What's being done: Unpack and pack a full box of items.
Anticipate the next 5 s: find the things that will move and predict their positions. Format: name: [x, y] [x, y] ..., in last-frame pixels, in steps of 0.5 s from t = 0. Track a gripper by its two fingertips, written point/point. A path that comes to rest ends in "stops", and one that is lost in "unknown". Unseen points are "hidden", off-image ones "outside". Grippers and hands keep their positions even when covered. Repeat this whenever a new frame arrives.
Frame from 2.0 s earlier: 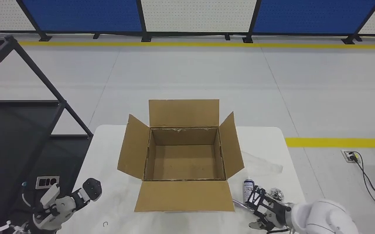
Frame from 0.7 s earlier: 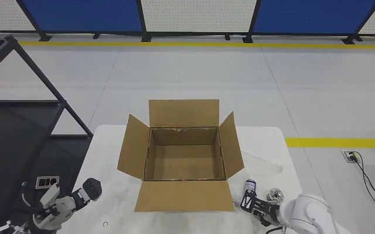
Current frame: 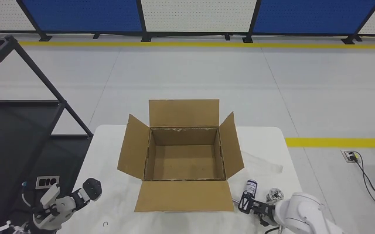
metal rod with black band: [254, 211] [261, 213] [270, 210] [275, 206] [259, 199] [208, 178] [191, 163] [179, 157] [181, 153] [190, 155] [192, 158]
robot's left gripper: [100, 183]/[54, 187] [100, 183]/[54, 187] [100, 183]/[54, 187] [100, 183]/[54, 187] [100, 183]/[54, 187] [94, 185]/[45, 191] stops
robot's right gripper: [256, 217]/[258, 210] [262, 214]/[262, 214] [273, 215]/[274, 214] [274, 207]/[274, 207] [253, 199]/[253, 198] [199, 174]/[199, 172] [192, 165]/[193, 164] [170, 159]/[170, 159] [179, 148]/[179, 148] [184, 152]/[184, 151] [189, 155]/[189, 154]

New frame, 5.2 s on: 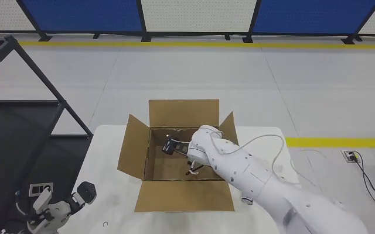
metal rod with black band: [193, 159] [195, 162] [195, 164] stops
robot's right gripper: [191, 157]/[191, 157] [191, 162]/[192, 161] [192, 165]/[192, 164] [189, 171]/[195, 160] [186, 160]/[192, 150] [180, 149]/[186, 139] [170, 147]/[184, 120] [170, 148]/[190, 117] [186, 154]/[212, 123] [205, 156]/[233, 120] [281, 198]/[316, 170]

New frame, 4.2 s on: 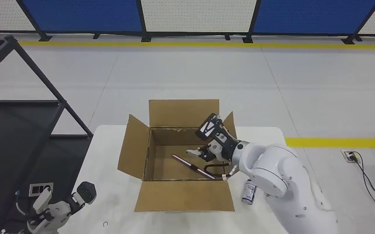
round metal part: hidden hidden hidden [275, 196] [276, 195] [279, 179] [265, 154] [230, 152] [201, 152] [179, 147] [186, 146]
robot's right gripper: [186, 154]/[212, 123] [243, 167]/[277, 131] [277, 207]/[308, 184] [268, 203]/[294, 186] [267, 204]/[288, 190] [278, 184]/[289, 178] [252, 157]/[266, 143] [228, 157]/[242, 141] [185, 166]/[193, 149] [178, 145]/[187, 134] [179, 145]/[188, 135]

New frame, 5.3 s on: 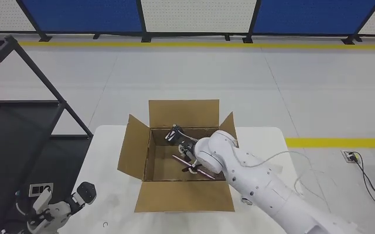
robot's left gripper: [94, 185]/[45, 191] [94, 185]/[45, 191] [94, 185]/[45, 191] [94, 185]/[45, 191] [94, 185]/[45, 191] [94, 185]/[45, 191] [94, 185]/[45, 191] [96, 185]/[49, 190] [99, 180]/[98, 204] [99, 177]/[102, 199] [106, 170]/[127, 185]
robot's right gripper: [182, 155]/[190, 145] [184, 153]/[192, 145] [184, 155]/[193, 148] [183, 156]/[193, 146] [178, 160]/[199, 140] [175, 154]/[195, 132] [171, 154]/[190, 129] [179, 165]/[202, 133] [200, 160]/[236, 131] [209, 157]/[247, 134] [213, 159]/[252, 136]

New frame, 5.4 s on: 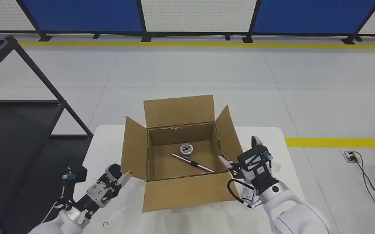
white and blue spray can: [250, 191] [250, 191] [250, 191] [250, 191] [250, 191] [250, 191] [250, 191] [251, 190] [258, 182] [259, 168] [239, 161]
robot's left gripper: [118, 166]/[132, 174] [127, 167]/[127, 167] [125, 170]/[125, 170] [124, 167]/[124, 167] [117, 161]/[128, 169] [99, 160]/[118, 174] stops
robot's right gripper: [216, 159]/[254, 137] [220, 160]/[258, 139] [227, 165]/[263, 143] [250, 181]/[286, 165] [250, 186]/[284, 175] [243, 193]/[275, 180] [238, 195]/[269, 187] [238, 191]/[261, 187] [255, 180]/[263, 180] [250, 160]/[260, 155] [237, 161]/[247, 154]

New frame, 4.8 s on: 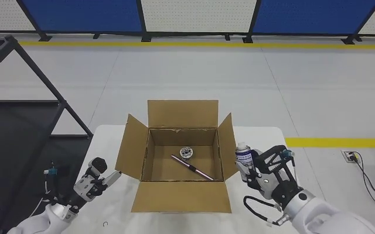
white and blue spray can: [246, 162] [229, 161] [198, 146] [189, 143] [190, 145] [193, 149] hidden hidden hidden hidden hidden
robot's left gripper: [101, 160]/[120, 174] [101, 157]/[119, 169] [86, 157]/[100, 162] stops
robot's right gripper: [237, 161]/[247, 154] [226, 162]/[236, 155] [189, 143]/[199, 137] [185, 145]/[193, 142] [187, 147]/[195, 144] [189, 150]/[197, 148] [197, 153]/[205, 151] [198, 155]/[207, 153] [195, 155]/[208, 151] [193, 154]/[208, 150] [180, 145]/[208, 139]

